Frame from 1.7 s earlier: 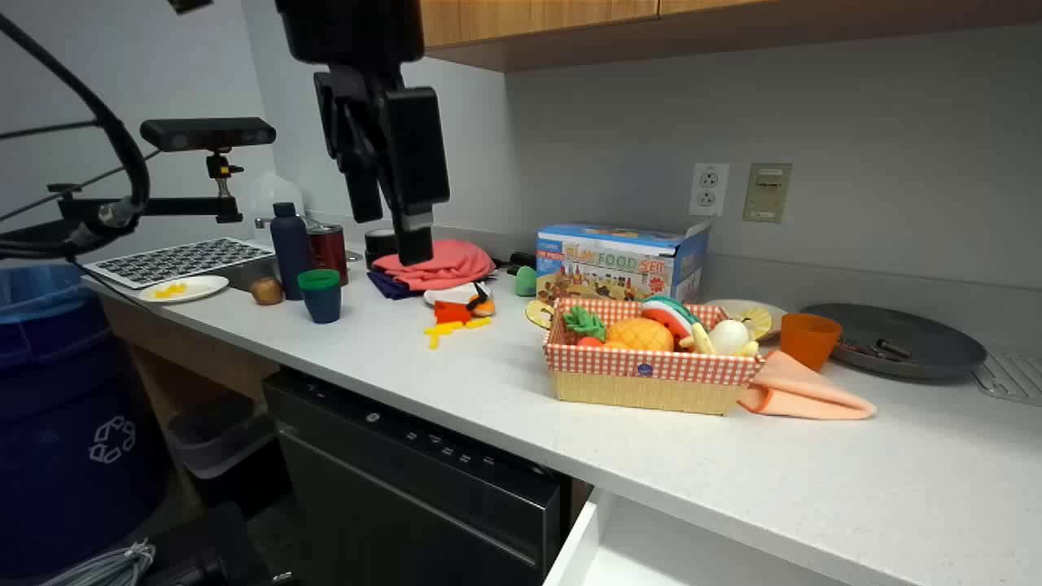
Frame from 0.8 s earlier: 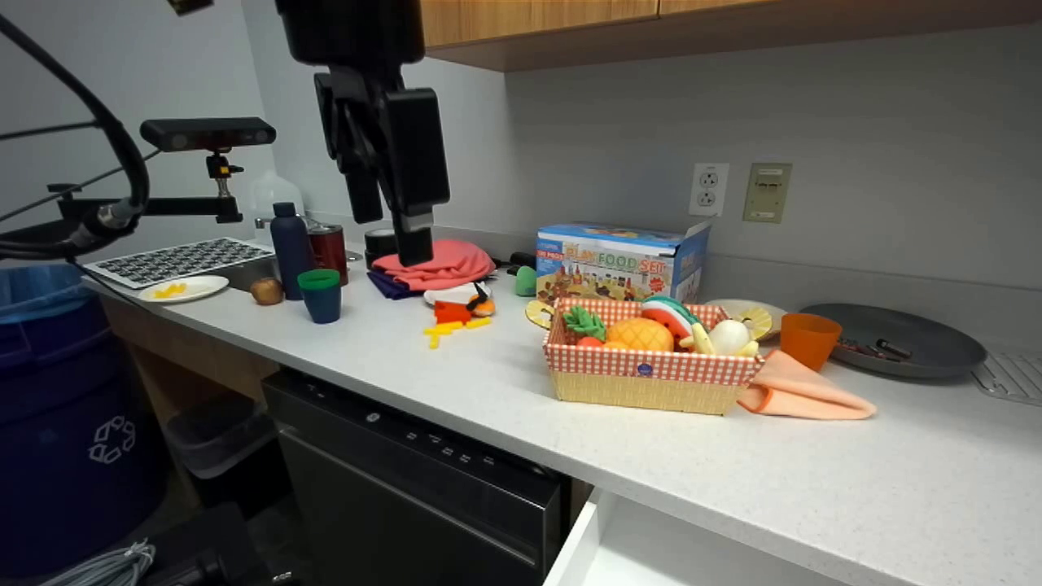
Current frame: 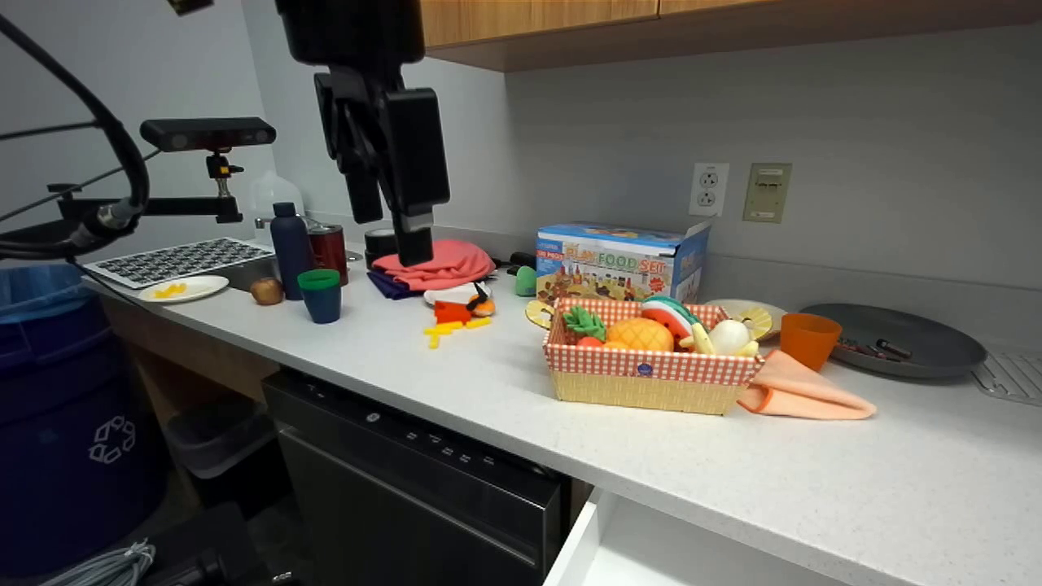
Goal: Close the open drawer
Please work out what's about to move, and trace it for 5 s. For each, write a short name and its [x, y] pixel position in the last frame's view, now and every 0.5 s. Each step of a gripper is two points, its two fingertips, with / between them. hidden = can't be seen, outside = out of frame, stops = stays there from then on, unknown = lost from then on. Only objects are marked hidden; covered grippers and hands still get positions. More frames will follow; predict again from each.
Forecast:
gripper: [417, 261]/[373, 223] [425, 267]/[380, 229] [525, 361]/[462, 310] [594, 534]/[509, 428] [604, 551]/[517, 440] outside outside outside outside outside outside

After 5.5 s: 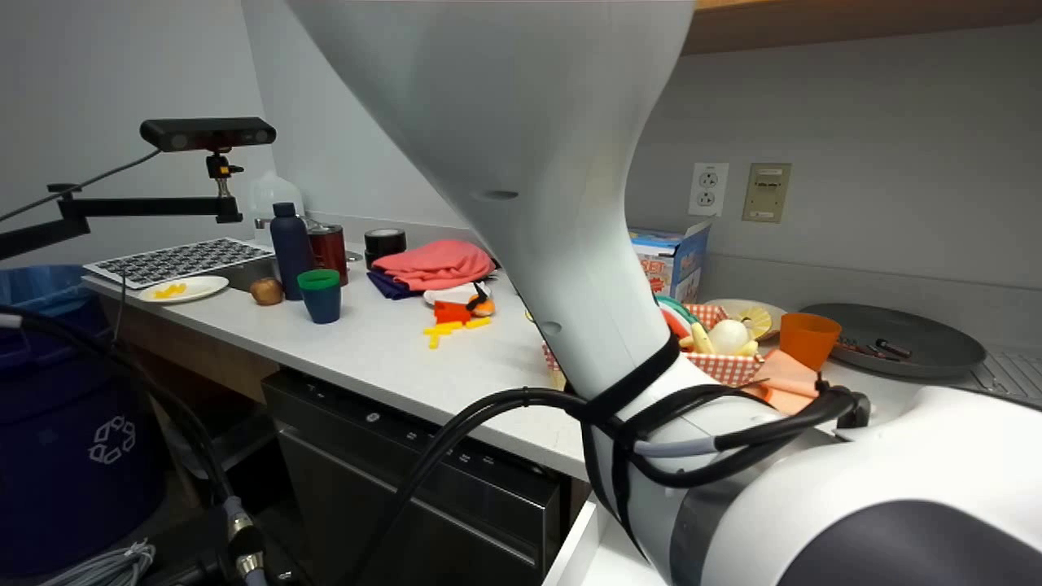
gripper: outside outside outside outside outside outside outside/[694, 570] [731, 530]/[638, 514] [629, 425]/[552, 422] [587, 374]/[516, 378] [580, 369]/[510, 373]

